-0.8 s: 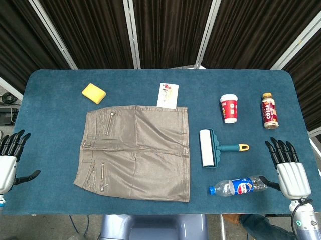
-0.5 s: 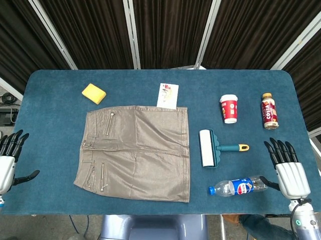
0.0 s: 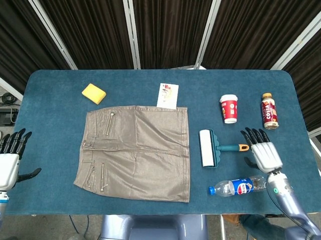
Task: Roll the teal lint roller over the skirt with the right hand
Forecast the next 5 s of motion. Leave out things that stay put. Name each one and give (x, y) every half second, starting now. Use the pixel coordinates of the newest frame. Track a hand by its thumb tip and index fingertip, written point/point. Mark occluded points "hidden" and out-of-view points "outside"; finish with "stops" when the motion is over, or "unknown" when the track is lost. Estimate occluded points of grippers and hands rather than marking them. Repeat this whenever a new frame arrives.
teal lint roller: (217, 148) (217, 148) (217, 148) (212, 145) (184, 153) (159, 161) (157, 163) (180, 148) (173, 155) (160, 167) (177, 153)
right robot hand: (245, 157)/(241, 131) (233, 152)/(225, 131) (232, 151)/(227, 134) (230, 147)/(226, 137) (198, 149)/(194, 141) (171, 153)/(167, 145) (166, 154)/(163, 148) (188, 140)/(186, 133) (180, 147)/(178, 140) (166, 158)/(163, 151) (183, 145)/(181, 138)

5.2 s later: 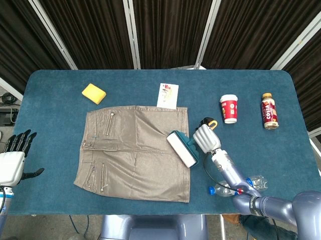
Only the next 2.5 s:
teal lint roller: (190, 143) (179, 151) (153, 172) (172, 159) (207, 143) (218, 143)
right robot hand: (197, 136)/(196, 128) (186, 143)/(184, 137) (160, 162)/(157, 155) (178, 150)/(176, 143) (217, 138)/(215, 130) (231, 140)/(229, 127)

